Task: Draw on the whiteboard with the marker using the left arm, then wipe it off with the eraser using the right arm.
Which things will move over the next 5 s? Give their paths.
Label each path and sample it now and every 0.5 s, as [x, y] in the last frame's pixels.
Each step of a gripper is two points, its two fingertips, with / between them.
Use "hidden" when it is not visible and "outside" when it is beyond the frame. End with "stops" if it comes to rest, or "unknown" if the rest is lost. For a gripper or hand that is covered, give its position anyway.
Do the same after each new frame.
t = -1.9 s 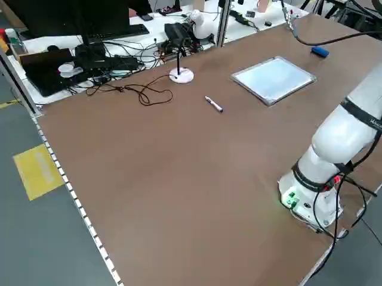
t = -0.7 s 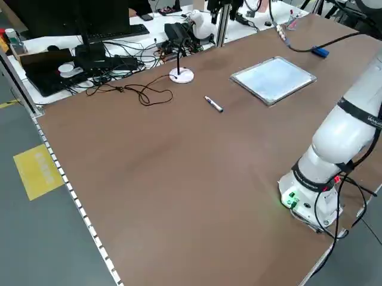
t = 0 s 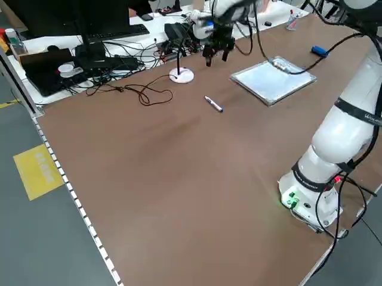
white marker pen: [214, 104] [214, 104] [214, 104] [214, 104] [214, 104] [214, 104] [214, 104] [224, 90] [235, 76] [245, 62] [269, 54]
left gripper: [208, 66]/[224, 61] [210, 86]/[224, 80] [211, 98]/[224, 92] [212, 104]/[223, 98] [213, 107]/[223, 101] [213, 106]/[220, 102] [214, 106]/[218, 103] [225, 92]/[228, 89] [235, 77]/[239, 75] [246, 63]/[249, 61] [270, 55]/[273, 52]

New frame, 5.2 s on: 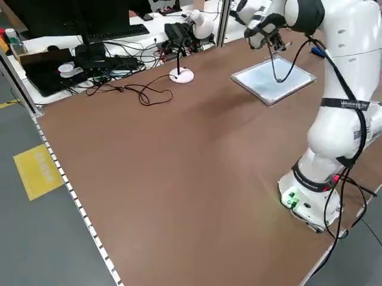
left gripper: [279, 51]/[283, 49] [287, 52]/[289, 49] [287, 57]/[289, 54] [285, 64]/[287, 61] [283, 65]/[285, 62] [282, 67]/[284, 64] [280, 68]/[282, 65] [278, 68]/[280, 65] [276, 67]/[278, 64] [275, 66]/[277, 63] [273, 65]/[276, 62]

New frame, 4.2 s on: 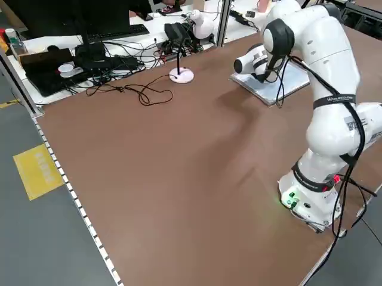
white marker pen: hidden hidden hidden hidden [272, 51] [265, 52] [253, 53] [241, 55] [231, 66] [222, 81] [213, 95]
left gripper: [275, 67]/[278, 64] [274, 66]/[276, 63] [273, 64]/[275, 61] [272, 61]/[274, 58] [271, 54]/[274, 52] [264, 53]/[267, 50] [253, 55]/[256, 52] [242, 57]/[245, 54] [232, 69]/[235, 66] [223, 83]/[226, 80] [213, 98]/[217, 95]

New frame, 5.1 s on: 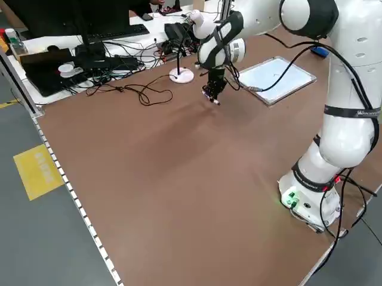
white marker pen: [211, 98] [210, 101] [208, 104] stops
left gripper: [211, 101]/[215, 98] [210, 104]/[215, 101] [208, 107]/[215, 104] [207, 111]/[215, 107] [201, 94]/[213, 91] [196, 77]/[211, 74] [199, 47]/[217, 44] [203, 17]/[222, 14] outside outside outside

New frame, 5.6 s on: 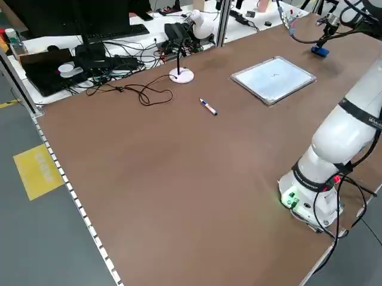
blue eraser: [320, 52] [312, 50] [304, 49] [298, 50] [294, 55] [290, 60] [287, 64] [285, 67] [282, 70] [280, 73] [279, 74]
right gripper: [317, 47]/[321, 48] [309, 46]/[312, 47] [301, 45]/[304, 46] [295, 46]/[298, 48] [291, 51]/[294, 53] [287, 56]/[291, 58] [284, 60]/[288, 62] [282, 63]/[286, 65] [280, 66]/[284, 68] [278, 69]/[282, 70] [276, 70]/[280, 72]

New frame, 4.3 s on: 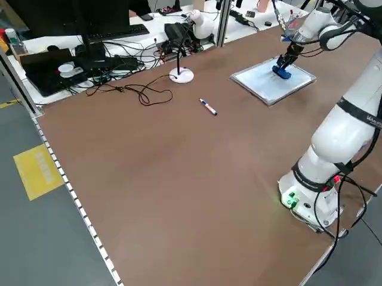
blue eraser: [281, 72] [279, 74] [278, 75] [277, 75] [281, 67] [285, 59] [285, 60] [285, 63] [284, 67] [282, 71] [280, 74]
right gripper: [279, 68]/[282, 70] [277, 70]/[281, 71] [275, 71]/[279, 73] [275, 71]/[278, 73] [278, 63]/[282, 65] [282, 55]/[286, 57] [282, 56]/[286, 57] [282, 58]/[285, 60] [281, 63]/[284, 64] [279, 66]/[282, 68] [277, 69]/[281, 71]

